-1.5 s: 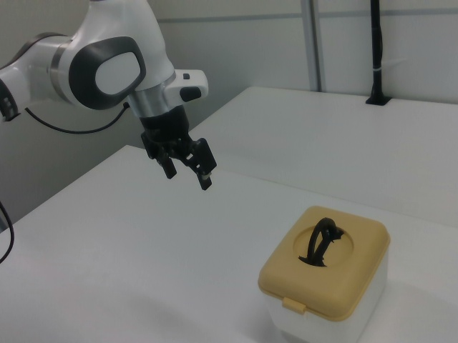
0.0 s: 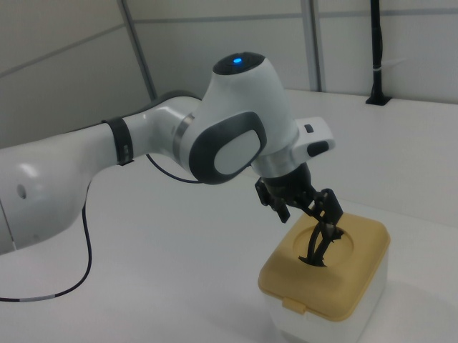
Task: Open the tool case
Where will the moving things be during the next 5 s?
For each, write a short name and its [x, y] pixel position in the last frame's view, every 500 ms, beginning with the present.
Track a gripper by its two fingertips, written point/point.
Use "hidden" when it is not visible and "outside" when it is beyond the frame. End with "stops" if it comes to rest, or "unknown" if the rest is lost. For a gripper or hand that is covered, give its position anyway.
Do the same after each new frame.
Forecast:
tan lid with black handle: [324, 261] [324, 261] [324, 261] [324, 261] [319, 250] [286, 245] [247, 242] [217, 242] [223, 254] [227, 262] [227, 262]
gripper: [330, 233]/[290, 221] [345, 248]/[306, 236] [333, 244]/[311, 238] [324, 242]/[321, 241] [322, 231]/[319, 230] [282, 205]/[279, 204] [223, 200]/[221, 200] [215, 227]/[213, 226] [224, 244]/[221, 243] [227, 248]/[220, 246] [237, 218]/[214, 213]

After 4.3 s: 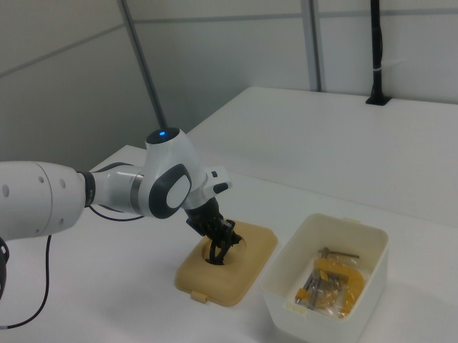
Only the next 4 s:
gripper: [224, 247]/[222, 246] [236, 234]/[220, 230] [223, 202]/[193, 195] [199, 191]/[168, 184] stops

